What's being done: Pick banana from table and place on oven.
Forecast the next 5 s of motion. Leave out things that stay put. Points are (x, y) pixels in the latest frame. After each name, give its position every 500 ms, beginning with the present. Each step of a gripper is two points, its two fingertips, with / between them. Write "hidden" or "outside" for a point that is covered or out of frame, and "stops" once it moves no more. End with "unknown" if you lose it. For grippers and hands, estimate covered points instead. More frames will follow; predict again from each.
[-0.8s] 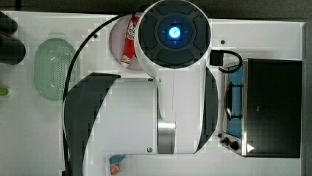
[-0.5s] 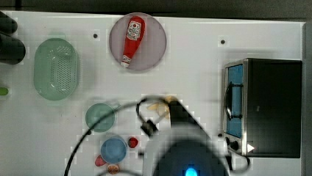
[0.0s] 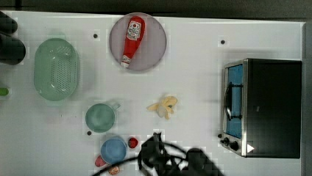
peeled toy banana: (164, 106) (164, 106) (164, 106) hidden hidden hidden hidden hidden (200, 105) hidden hidden
gripper: (185, 175)/(158, 143) (176, 124)/(158, 101) (173, 115)/(158, 96) (171, 111)/(158, 94) (171, 118)/(160, 104) (168, 109)/(164, 104) (165, 102)/(161, 97) (168, 109)/(162, 102) (186, 109)/(179, 99) (237, 118)/(231, 108) (272, 120)/(265, 112)

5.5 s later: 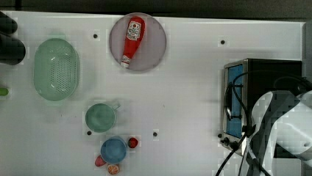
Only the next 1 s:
gripper: (287, 122)/(273, 112) (296, 120)/(270, 104) (288, 111)/(261, 96)

